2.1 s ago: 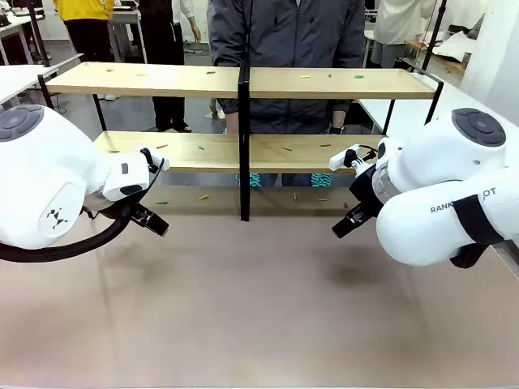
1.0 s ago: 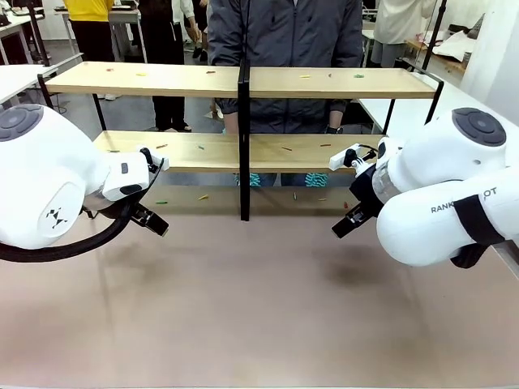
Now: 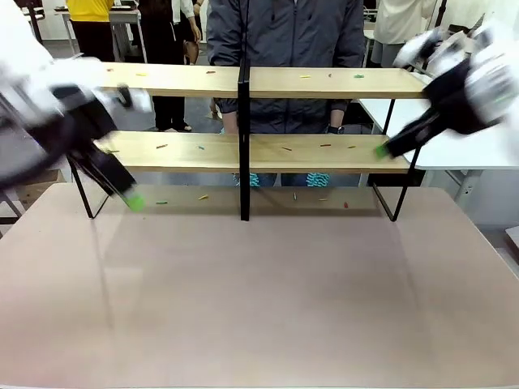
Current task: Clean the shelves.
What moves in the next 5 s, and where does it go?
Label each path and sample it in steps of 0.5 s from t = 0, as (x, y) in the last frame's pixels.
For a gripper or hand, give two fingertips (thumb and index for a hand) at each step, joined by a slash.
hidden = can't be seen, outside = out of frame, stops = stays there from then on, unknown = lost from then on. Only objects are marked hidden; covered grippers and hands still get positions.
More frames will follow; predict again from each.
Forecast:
turquoise microfiber duster: (318, 175) (319, 175) (319, 175) (319, 175) (319, 175) (319, 175) (319, 175) (314, 156) (297, 67) (312, 6) (327, 10)
hand on the right: (324, 153)/(328, 162) (326, 153)/(330, 162) (326, 153)/(330, 162) (326, 153)/(330, 162) (326, 154)/(330, 163) (326, 154)/(330, 163) (326, 154)/(330, 163) (327, 138)/(330, 148) (326, 60)/(323, 69) (304, 7)/(302, 2) (312, 18)/(311, 9)
robot's left gripper: (143, 210)/(122, 196) (93, 146)/(78, 151) (110, 172)/(92, 168) (110, 165)/(92, 161) (79, 91)/(46, 70) (97, 66)/(60, 56) (149, 56)/(116, 56) (153, 62)/(116, 69) (160, 83)/(121, 86) stops
robot's right gripper: (403, 137)/(373, 157) (471, 85)/(436, 109) (448, 100)/(415, 122) (450, 98)/(416, 120) (463, 87)/(429, 102) (474, 70)/(436, 77) (459, 79)/(420, 85) (449, 87)/(412, 93) (450, 87)/(413, 93) (448, 90)/(411, 95) (447, 91)/(410, 97)

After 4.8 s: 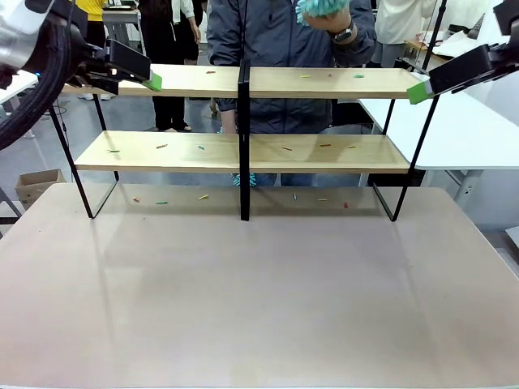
turquoise microfiber duster: (322, 3) (335, 20) (333, 22) stops
hand on the right: (307, 15)/(307, 6) (319, 23)/(318, 14) stops
robot's left gripper: (159, 85)/(120, 88) (159, 87)/(120, 89) (161, 89)/(121, 91) (161, 89)/(121, 90) (162, 94)/(121, 91) (163, 106)/(121, 100) (164, 115)/(122, 107) (160, 101)/(116, 95) (159, 91)/(114, 85) stops
robot's right gripper: (447, 91)/(410, 96) (447, 91)/(410, 97) (447, 91)/(409, 97) (437, 97)/(397, 99) (433, 101)/(394, 103) (434, 101)/(394, 103) (432, 102)/(392, 104) (432, 103)/(391, 105) (430, 105)/(389, 107) (423, 102)/(380, 103) (414, 105)/(364, 97)

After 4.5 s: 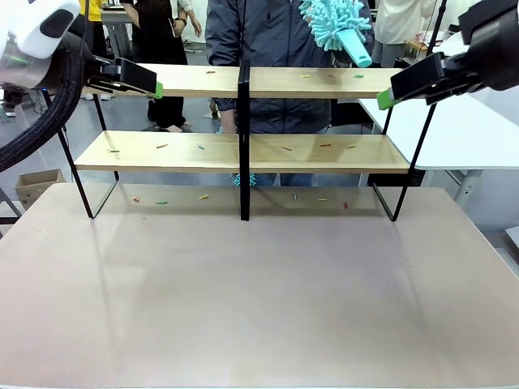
robot's right gripper: (423, 102)/(380, 103) (414, 105)/(364, 97) (402, 85)/(351, 74) (401, 85)/(349, 76) (397, 84)/(345, 82) (403, 88)/(350, 89) (403, 96)/(350, 97) (402, 99)/(350, 101) (409, 102)/(359, 99) (453, 87)/(420, 57) (397, 76)/(380, 35)

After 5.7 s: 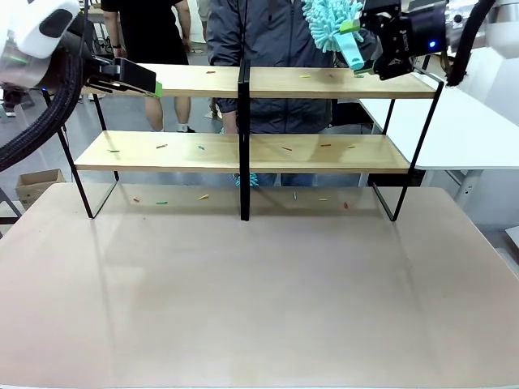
turquoise microfiber duster: (334, 26) (337, 27) (374, 24) (412, 22) hidden hidden hidden hidden hidden (502, 141) (472, 233)
turquoise microfiber duster: (246, 173) (247, 173) (249, 173) (251, 174) (247, 179) (238, 186) (251, 174) (278, 136) (259, 125) (221, 105) (200, 102)
hand on the left: (239, 148)/(235, 157) (240, 149)/(236, 158) (242, 150)/(238, 159) (244, 150)/(240, 159) (242, 162)/(235, 170) (236, 182)/(225, 187) (238, 176)/(235, 184) (256, 146)/(251, 154) (249, 103)/(243, 111) (220, 66)/(211, 72) (208, 65)/(197, 69)
hand on the right: (323, 24)/(320, 15) (325, 25)/(323, 16) (325, 69)/(325, 69) (325, 114)/(327, 121) (326, 149)/(331, 158) (329, 178)/(334, 186) (315, 176)/(316, 184) (287, 130)/(282, 142) (313, 140)/(311, 149) (329, 149)/(332, 158) (317, 144)/(318, 154)
robot's right gripper: (354, 71)/(341, 32) (343, 52)/(341, 42) (343, 54)/(341, 45) (375, 49)/(374, 44) outside outside outside outside outside outside outside

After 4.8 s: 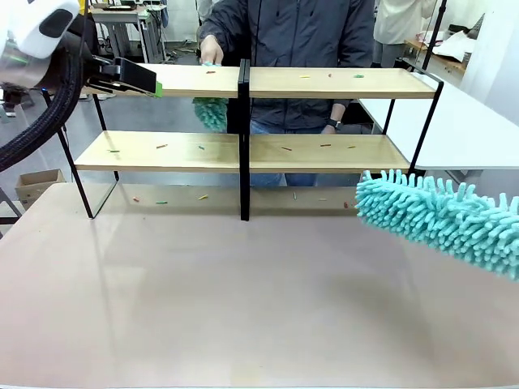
turquoise microfiber duster: (483, 233) (455, 234) (428, 236) (401, 237) (369, 235) (337, 233) (304, 230) (302, 220) (306, 218) (320, 218) (337, 218)
turquoise microfiber duster: (211, 100) (184, 105) (158, 109) (131, 113) (149, 111) (168, 108) (186, 105) (225, 150) (239, 172) stops
small green scrap: (114, 151) (112, 151) (111, 151) (109, 151) (100, 178) (91, 205) (81, 232) stops
small red scrap: (161, 146) hidden hidden hidden hidden hidden (74, 231) stops
small blue scrap: (201, 148) hidden hidden hidden hidden hidden (87, 226) stops
hand on the left: (217, 64)/(207, 68) (194, 66)/(183, 71) (171, 68)/(160, 73) (148, 70)/(136, 75) (166, 77)/(155, 83) (185, 84)/(175, 90) (203, 91)/(194, 97) (228, 131)/(221, 139) (236, 162)/(231, 170) (236, 166)/(230, 175) (237, 157)/(231, 166)
hand on the right: (317, 144)/(319, 154) (316, 144)/(318, 154) (315, 144)/(317, 154) (314, 144)/(315, 154) (317, 143)/(319, 153) (320, 143)/(322, 152) (324, 142)/(326, 152) (317, 147)/(320, 157) (320, 159)/(322, 169) (321, 162)/(324, 172) (318, 156)/(320, 166)
robot's right gripper: outside outside (478, 251)/(475, 253) (445, 254)/(442, 256) (416, 251)/(413, 252) (361, 254)/(358, 255) (333, 256)/(329, 257) (331, 251)/(326, 252) (327, 243)/(323, 243) (339, 247)/(334, 246) (380, 233)/(375, 231)

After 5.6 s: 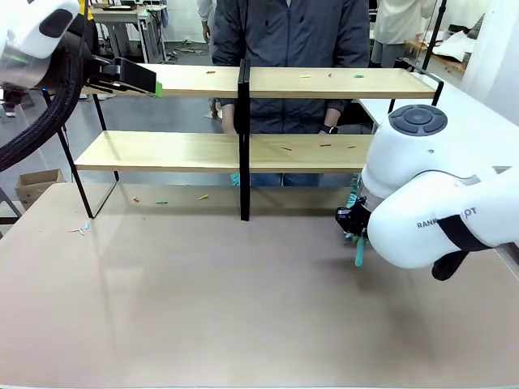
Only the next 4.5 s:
turquoise microfiber duster: (358, 217) (327, 217) (373, 243) (466, 263) (487, 191) (503, 134) hidden (517, 4) (514, 9) (507, 45)
turquoise microfiber duster: (238, 169) (223, 126) (225, 173) (205, 178) (166, 179) (131, 179) (128, 173) (175, 170) (206, 167) (238, 166)
small red scrap: (136, 199) (136, 199) (136, 199) (136, 199) hidden hidden hidden (89, 197) stops
small green scrap: (161, 203) (161, 203) (161, 203) (161, 203) hidden hidden (83, 205) stops
hand on the left: (238, 146)/(231, 155) (223, 113)/(213, 117) (230, 132)/(224, 134) (222, 134)/(214, 136) (195, 136)/(185, 137) (172, 138)/(160, 137) (174, 137)/(162, 136) (202, 138)/(191, 137) (226, 140)/(215, 141) (245, 146)/(238, 152)
hand on the right: (314, 149)/(316, 159) (326, 146)/(328, 156) (311, 139)/(313, 149) (324, 141)/(326, 151) (323, 141)/(326, 151) (323, 141)/(325, 151) (322, 140)/(325, 150) (324, 138)/(326, 148) (324, 138)/(326, 147) (321, 141)/(324, 151)
robot's right gripper: (364, 244)/(359, 242) (341, 245)/(336, 244) (415, 264)/(412, 264) outside outside outside outside outside outside outside

